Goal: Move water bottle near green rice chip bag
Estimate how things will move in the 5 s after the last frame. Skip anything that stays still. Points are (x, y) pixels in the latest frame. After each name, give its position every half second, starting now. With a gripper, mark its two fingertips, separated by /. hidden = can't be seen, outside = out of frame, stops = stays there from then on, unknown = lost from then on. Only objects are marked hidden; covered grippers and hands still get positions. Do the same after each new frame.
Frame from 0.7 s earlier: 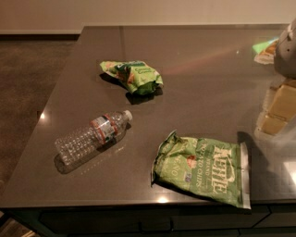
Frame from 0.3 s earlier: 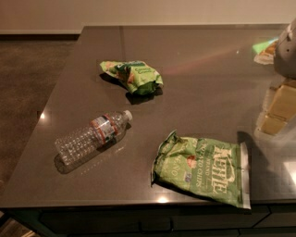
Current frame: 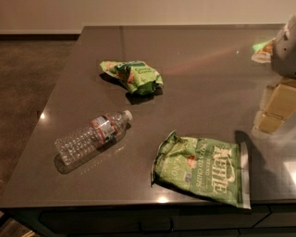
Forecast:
clear plastic water bottle: (93, 137) (93, 137) (93, 137) (93, 137) (93, 137) (93, 137) (93, 137) (93, 137) (93, 138) (98, 134) (112, 123)
robot gripper: (260, 134)/(254, 59) (235, 127)/(226, 55) (213, 122)/(197, 54) (193, 119)/(169, 55) (176, 122)/(146, 63) (161, 128)/(125, 75) (146, 134)/(104, 87) (140, 143)/(99, 98) (131, 140)/(102, 108) (129, 132)/(112, 113) (141, 123)/(128, 105)

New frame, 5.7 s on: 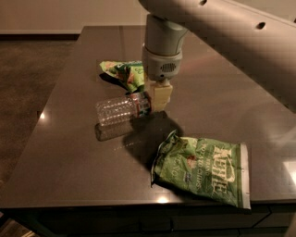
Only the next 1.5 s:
clear plastic water bottle: (132, 107) (147, 104) (154, 102) (156, 101)
robot gripper: (158, 110)/(150, 93) (172, 108)/(165, 92) (177, 108)/(173, 91) (178, 108)/(175, 91)

